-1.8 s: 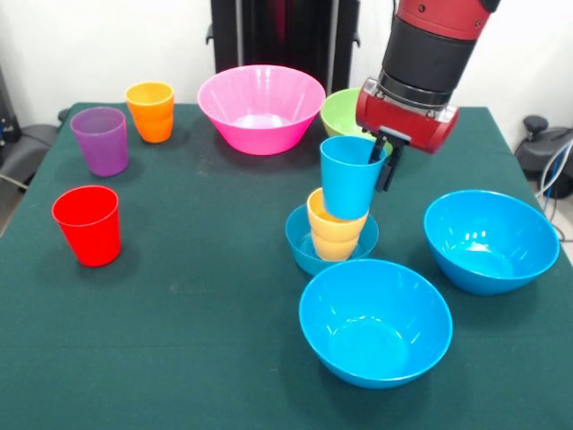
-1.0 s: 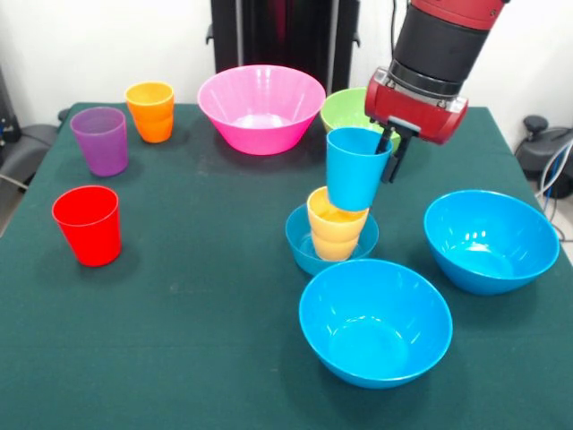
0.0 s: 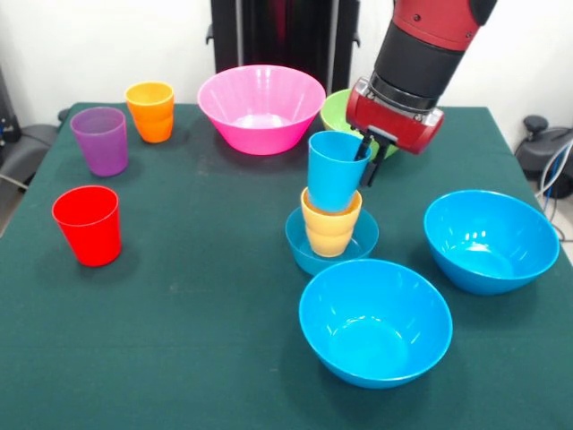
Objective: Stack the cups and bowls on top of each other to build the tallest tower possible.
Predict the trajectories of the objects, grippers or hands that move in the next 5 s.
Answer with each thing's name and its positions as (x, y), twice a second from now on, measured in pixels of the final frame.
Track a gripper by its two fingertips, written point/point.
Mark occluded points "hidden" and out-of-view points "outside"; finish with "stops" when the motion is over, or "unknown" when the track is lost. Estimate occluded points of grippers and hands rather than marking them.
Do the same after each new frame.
blue cup: (338, 170) (343, 169) (341, 169) (331, 179) (333, 184) (337, 183) (341, 173) (341, 169) (339, 174) stops
gripper: (361, 184)/(361, 184) (367, 182)/(367, 182) (365, 183)/(365, 183) (356, 194)/(356, 194) (355, 199)/(355, 199) (363, 200)/(363, 200) (364, 187)/(364, 187) (366, 179)/(366, 179) (362, 188)/(362, 188) stops

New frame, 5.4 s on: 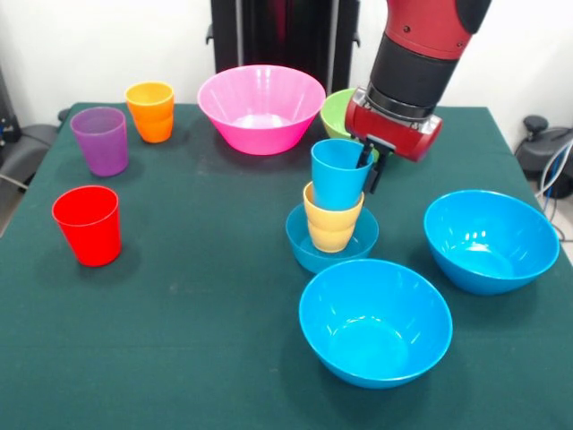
blue cup: (340, 176) (340, 181) (340, 185) (339, 193) (336, 205) stops
gripper: (363, 191)/(363, 191) (365, 195)/(365, 195) (364, 201)/(364, 201) (372, 206)/(361, 201) (383, 207)/(352, 194) (384, 206)/(353, 193) (394, 197)/(362, 183) (397, 188)/(364, 173) (397, 187)/(363, 172) (398, 182)/(365, 166) (438, 174)/(402, 160)

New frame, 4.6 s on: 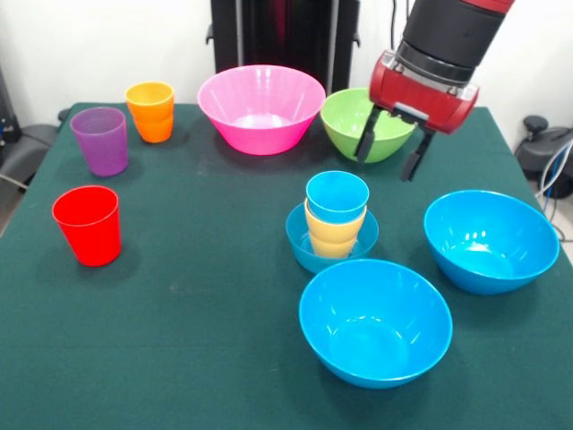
large blue bowl: (491, 241) (491, 241) (491, 241) (491, 241) (491, 241) (491, 241) (491, 241) (491, 241) (491, 241) (488, 237) (482, 229)
gripper: (402, 178)/(369, 163) (454, 172)/(417, 159) (468, 169)/(430, 156) (483, 170)/(446, 158) (480, 175)/(445, 163) (474, 200)/(440, 188) (458, 208)/(427, 196) (448, 219)/(419, 206) (457, 225)/(429, 214) (453, 204)/(424, 191) (469, 151)/(441, 137)

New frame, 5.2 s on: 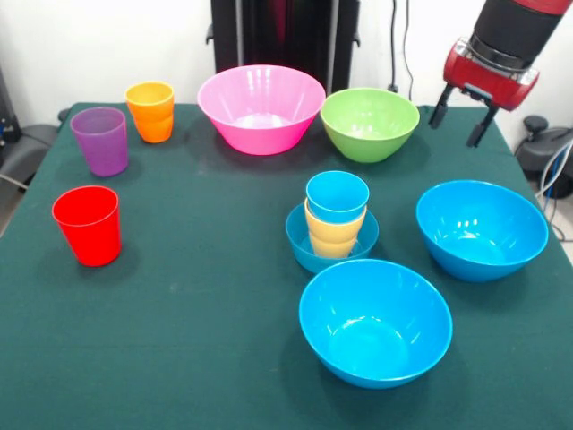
green bowl: (369, 124) (369, 124) (369, 124) (369, 124) (367, 123) (362, 120) (359, 119) (365, 114) (379, 105) (389, 106) (390, 98)
gripper: (469, 145)/(441, 131) (449, 138)/(424, 122) (423, 136)/(402, 119) (410, 141)/(390, 124) (395, 156)/(375, 138) (385, 147)/(385, 147) (385, 144)/(385, 144) (400, 137)/(400, 137) (423, 120)/(423, 120) (445, 122)/(445, 122) (458, 113)/(458, 113)

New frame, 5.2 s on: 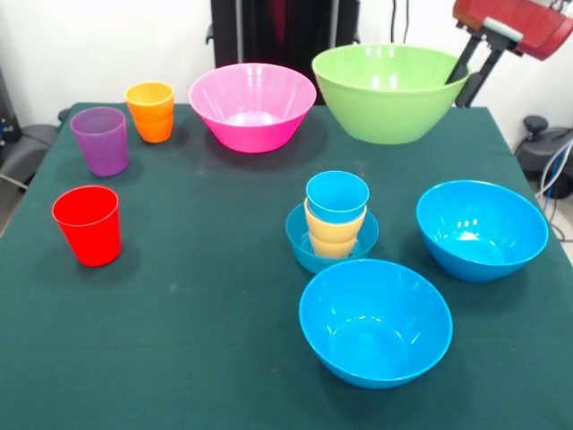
green bowl: (390, 91) (365, 87) (367, 108) (394, 126) (395, 145) (373, 148) (365, 153) (374, 168) (374, 173) (376, 160) (366, 150)
gripper: (458, 104)/(458, 104) (437, 103)/(437, 103) (442, 120)/(442, 120) (477, 140)/(477, 140) (472, 159)/(472, 159) (453, 162)/(453, 162) (440, 168)/(440, 168) (449, 181)/(449, 181) (445, 190)/(445, 190) (449, 176)/(449, 176) (440, 167)/(440, 167)

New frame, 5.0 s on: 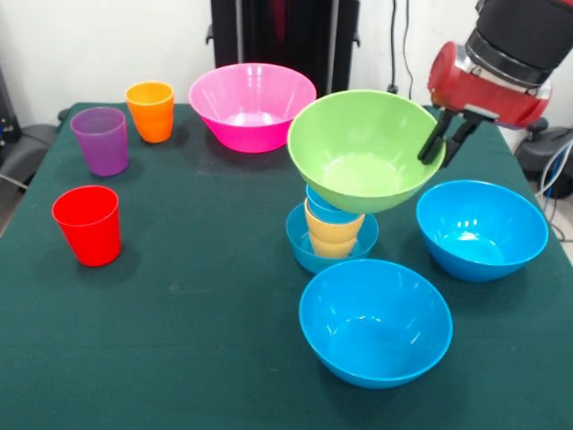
green bowl: (366, 150) (352, 144) (348, 149) (347, 151) (340, 155) (333, 154) (329, 157) (327, 159) stops
gripper: (440, 167)/(440, 167) (417, 160)/(417, 160) (412, 164)/(412, 164) (410, 171)/(410, 171) (404, 172)/(404, 172) (396, 171)/(396, 171) (405, 175)/(373, 163) (406, 174)/(374, 163) (406, 174)/(374, 162) (387, 167)/(387, 167) (387, 167)/(387, 167)

